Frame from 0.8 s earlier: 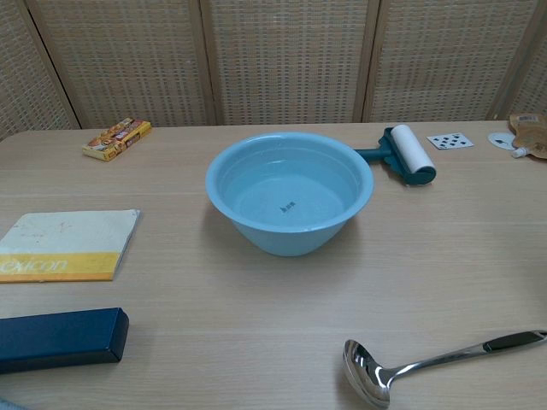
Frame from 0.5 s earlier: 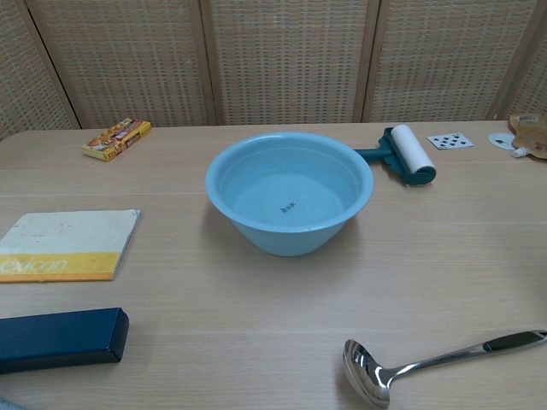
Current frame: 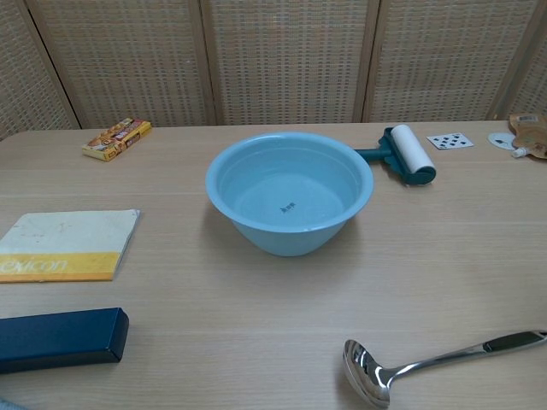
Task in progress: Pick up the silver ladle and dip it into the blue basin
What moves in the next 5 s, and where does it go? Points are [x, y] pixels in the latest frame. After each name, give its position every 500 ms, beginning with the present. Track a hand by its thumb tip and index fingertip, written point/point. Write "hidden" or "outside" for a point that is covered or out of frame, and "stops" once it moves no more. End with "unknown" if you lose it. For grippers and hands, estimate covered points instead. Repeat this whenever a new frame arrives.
silver ladle: [425, 364] [425, 364] [425, 364] [425, 364] [425, 364] [444, 387] [445, 376] [438, 333] [430, 281] [400, 186] [371, 157]
five-fingered robot hand: outside [545, 323]/[501, 290] [516, 349]/[482, 321] [513, 359]/[483, 334] [505, 357]/[488, 341] [510, 354]/[494, 342] [520, 335]/[503, 323] [530, 302]/[513, 287] [530, 253]/[513, 238] [501, 159]/[486, 147] [452, 126]/[437, 122]

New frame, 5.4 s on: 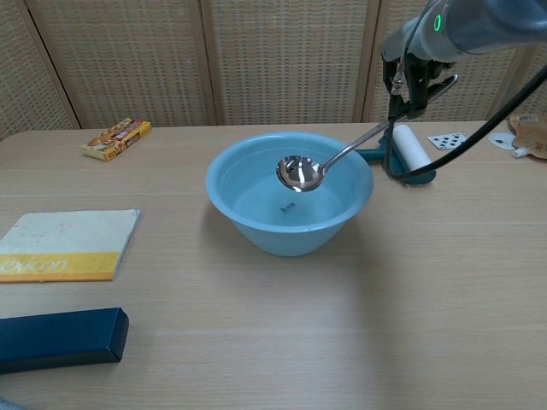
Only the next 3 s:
silver ladle: [349, 149] [342, 161] [350, 170] [339, 178] [335, 180] [334, 165] [335, 150]
five-fingered robot hand: [410, 115]/[395, 118] [394, 120]/[381, 120] [385, 128]/[373, 126] [381, 138]/[369, 137] [381, 147]/[369, 144] [384, 135]/[374, 128] [387, 121]/[377, 114]

